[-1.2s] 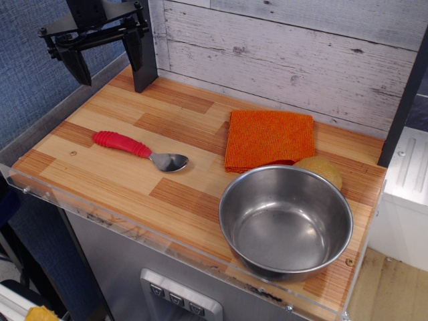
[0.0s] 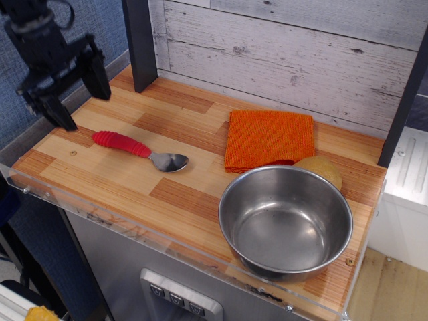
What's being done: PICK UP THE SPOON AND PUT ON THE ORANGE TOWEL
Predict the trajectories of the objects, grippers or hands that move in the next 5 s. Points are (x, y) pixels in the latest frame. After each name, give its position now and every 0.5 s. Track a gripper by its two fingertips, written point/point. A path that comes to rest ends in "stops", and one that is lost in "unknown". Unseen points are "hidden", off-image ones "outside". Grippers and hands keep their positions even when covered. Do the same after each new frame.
red-handled spoon: (140, 150) (140, 150) (143, 148) (147, 141) (149, 127) (152, 113) (208, 109) (244, 122) (253, 137) stops
black robot gripper: (72, 130)/(106, 99) (92, 154)/(123, 128) (116, 156)/(140, 136) (123, 148)/(140, 132) (123, 130)/(142, 115) (122, 112)/(145, 99) (178, 107)/(199, 94) (215, 119)/(234, 108) (225, 135)/(245, 124) (225, 140)/(248, 128) (219, 141)/(249, 126)

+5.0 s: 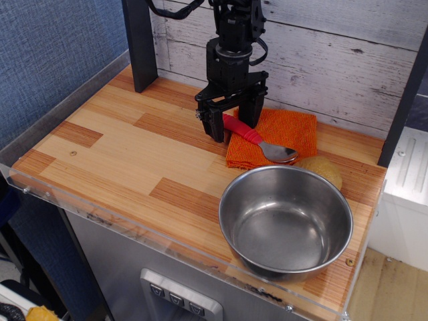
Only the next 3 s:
black robot gripper: (219, 141)/(249, 126) (202, 119)/(236, 103) (161, 80)/(200, 60) (110, 53)/(154, 29) stops

